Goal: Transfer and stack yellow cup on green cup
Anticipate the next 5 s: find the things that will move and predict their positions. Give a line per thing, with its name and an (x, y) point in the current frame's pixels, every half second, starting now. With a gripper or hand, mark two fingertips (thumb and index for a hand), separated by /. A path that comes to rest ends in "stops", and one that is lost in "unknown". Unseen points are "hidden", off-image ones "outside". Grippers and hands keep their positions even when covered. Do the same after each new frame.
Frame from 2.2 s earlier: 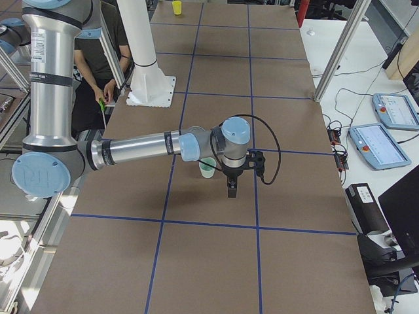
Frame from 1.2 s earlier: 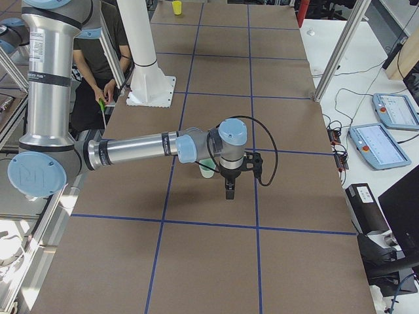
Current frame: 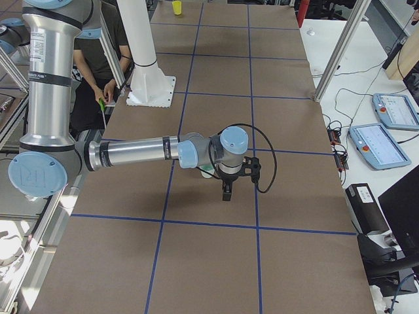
human hand on the right: (105, 97)/(107, 102) (103, 95)/(107, 102) (101, 92)/(106, 102) (99, 90)/(106, 103) (98, 89)/(106, 102) (98, 88)/(105, 101) (98, 87)/(105, 101) (98, 87)/(104, 101) (98, 87)/(104, 101) (100, 88)/(105, 102) (102, 90)/(105, 102)
bystander's hand: (414, 20)/(412, 24) (413, 19)/(410, 22) (411, 18)/(408, 20) (410, 16)/(406, 18) (405, 15)/(400, 15) (400, 14)/(395, 13) (396, 14)/(391, 11) stops
robot's left gripper: outside outside outside/(219, 2) (211, 5)/(220, 10) (201, 5)/(211, 10) (190, 1)/(200, 2) (181, 9)/(190, 8) (178, 10)/(187, 8) (175, 11)/(184, 9) (173, 10)/(182, 9) (171, 10)/(179, 8)

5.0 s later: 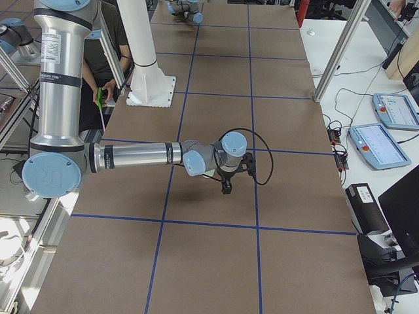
yellow cup: hidden hidden hidden hidden hidden hidden hidden hidden hidden (274, 36) (264, 58)
bystander's hand: (394, 13)/(388, 10) (395, 13)/(389, 10) (398, 13)/(393, 10) (404, 12)/(400, 10) (410, 11)/(407, 10) (413, 9)/(410, 8) (414, 7)/(411, 5) outside outside outside outside
robot's left gripper: (171, 10)/(179, 8) (170, 8)/(179, 6) (171, 4)/(177, 3) outside outside outside outside outside (270, 9)/(275, 13) (278, 35)/(281, 41) (266, 61)/(265, 67)
robot's right gripper: (221, 171)/(224, 190) (221, 171)/(224, 190) (221, 170)/(224, 189) (221, 169)/(224, 188) (223, 168)/(226, 187) (228, 165)/(231, 183) (234, 164)/(237, 183) (237, 162)/(240, 180) (240, 158)/(244, 177) (244, 155)/(247, 173) (251, 145)/(254, 162)

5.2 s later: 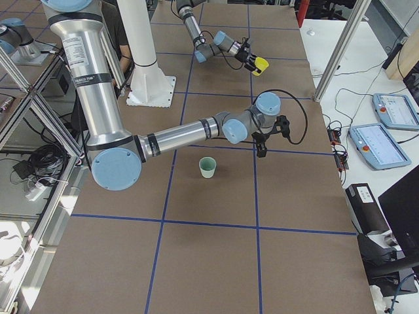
yellow cup: (260, 66) hidden hidden hidden (237, 79) (236, 79) (235, 80) stops
robot's left gripper: (263, 67)/(260, 72) (253, 82)/(246, 87) (244, 86)/(236, 90) (245, 82)/(237, 86) (243, 80)/(235, 84) (242, 79)/(234, 83) stops
robot's right gripper: (256, 136)/(259, 153) (261, 110)/(264, 126) (259, 91)/(260, 107) (249, 82)/(251, 96) (243, 75)/(245, 89) (242, 75)/(245, 86) (240, 76)/(242, 87) (239, 76)/(241, 87) (236, 77)/(238, 87) (234, 78)/(235, 86) (234, 79)/(234, 84)

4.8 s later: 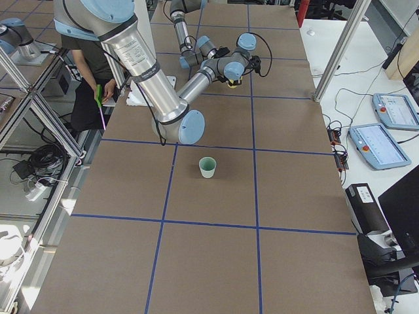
yellow cup: (232, 80) (232, 79) (232, 77) (232, 76) (232, 92) (231, 108) (224, 131) (217, 148) (213, 151) (212, 154) (211, 155)
robot's left gripper: (240, 80)/(232, 85) (240, 79)/(231, 85) (240, 78)/(229, 85) (240, 77)/(229, 84) (241, 76)/(230, 83) (244, 72)/(235, 80) (254, 69)/(247, 75) stops
robot's right gripper: (234, 79)/(234, 85) (234, 80)/(234, 83) (234, 80)/(234, 81) (232, 78)/(232, 79) (234, 87)/(234, 88) (232, 104)/(232, 105) (219, 135)/(219, 136) (212, 153)/(212, 154) (210, 156)/(210, 157) stops

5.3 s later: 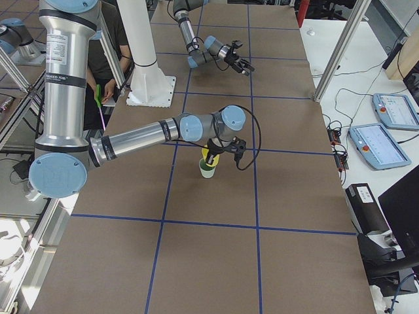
yellow cup: (210, 156) (209, 156) (208, 157) (208, 160) (208, 164) stops
human hand on the right: (105, 95)/(103, 101) (105, 95)/(103, 101) (105, 95)/(102, 101) (105, 95)/(102, 101) (105, 95)/(102, 101) (105, 94)/(104, 100) (106, 94)/(106, 99) (106, 94)/(107, 99) (106, 94)/(108, 99) (105, 92)/(108, 99) (100, 86)/(105, 100)
robot's left gripper: (253, 70)/(248, 74) (253, 70)/(248, 74) (253, 70)/(248, 74) (253, 70)/(248, 74) (257, 67)/(253, 72) (273, 57)/(272, 66) (283, 42)/(283, 52) (280, 27)/(280, 37) (276, 10)/(275, 17) outside/(262, 3) outside
robot's right gripper: (208, 159)/(208, 159) (206, 159)/(205, 159) (205, 160)/(205, 160) (206, 156)/(204, 163) (213, 144)/(208, 161) (228, 142)/(226, 159) (240, 140)/(239, 156) (244, 141)/(243, 158) (251, 143)/(251, 160) (255, 149)/(255, 167) (251, 161)/(251, 180)

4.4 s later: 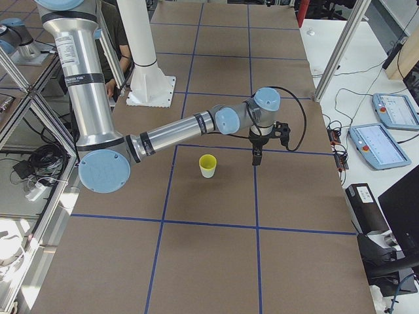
human hand on the right: (107, 94)/(109, 99) (102, 88)/(106, 100) (99, 84)/(104, 100) (100, 84)/(105, 100) (101, 84)/(105, 100) (101, 87)/(104, 100) (101, 88)/(103, 101) (100, 89)/(101, 102) (99, 90)/(99, 104) (99, 91)/(100, 101) (98, 91)/(102, 99)
robot's left gripper: (270, 2)/(267, 7) outside/(248, 0) outside/(235, 0) outside/(231, 1) outside/(230, 1) outside stops
robot's right gripper: (255, 147)/(255, 164) (253, 158)/(253, 176) (249, 164)/(249, 183) (246, 168)/(247, 188) (245, 169)/(245, 188) (245, 170)/(245, 189) (242, 173)/(242, 193) (235, 173)/(235, 193) (233, 175)/(233, 195) (233, 173)/(233, 193) (232, 169)/(232, 189)

